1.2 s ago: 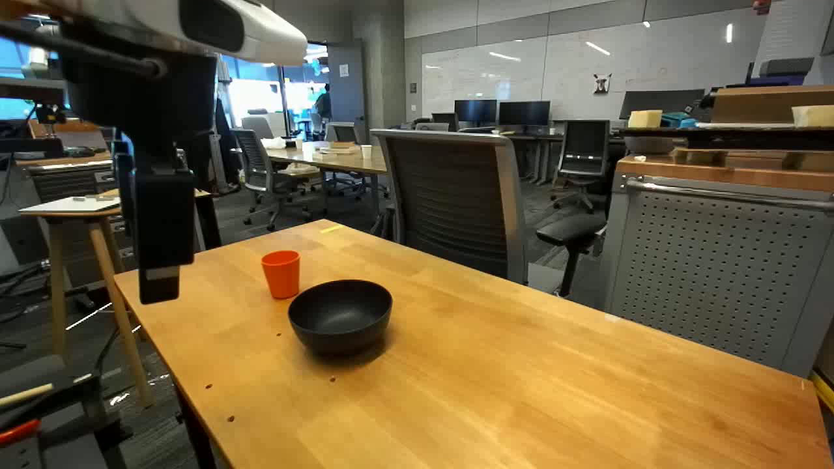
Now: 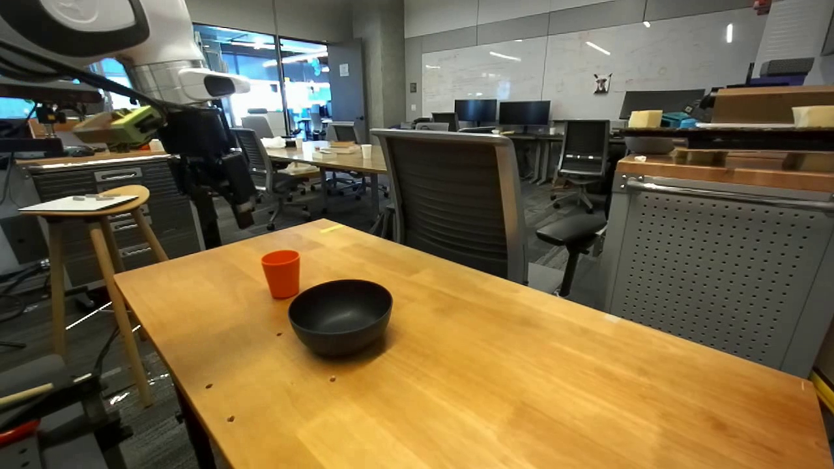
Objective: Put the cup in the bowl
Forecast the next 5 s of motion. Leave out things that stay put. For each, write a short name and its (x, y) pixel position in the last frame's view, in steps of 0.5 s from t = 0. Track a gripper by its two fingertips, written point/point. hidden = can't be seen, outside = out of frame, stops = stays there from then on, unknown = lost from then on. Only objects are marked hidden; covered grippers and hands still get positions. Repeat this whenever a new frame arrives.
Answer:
orange cup: (281, 274) (281, 274) (281, 274) (281, 273) (288, 276) (283, 277) (305, 248) (324, 272) (321, 303) (321, 314) (323, 311)
gripper: (247, 226)/(213, 222) (259, 226)/(226, 229) (297, 231)/(265, 237) (318, 263)/(289, 269) (317, 277)/(306, 279) (299, 287)/(296, 287) (327, 240)/(324, 240) (341, 288)/(338, 287) (331, 319)/(328, 317) (335, 327)/(321, 319) (352, 306)/(318, 305)

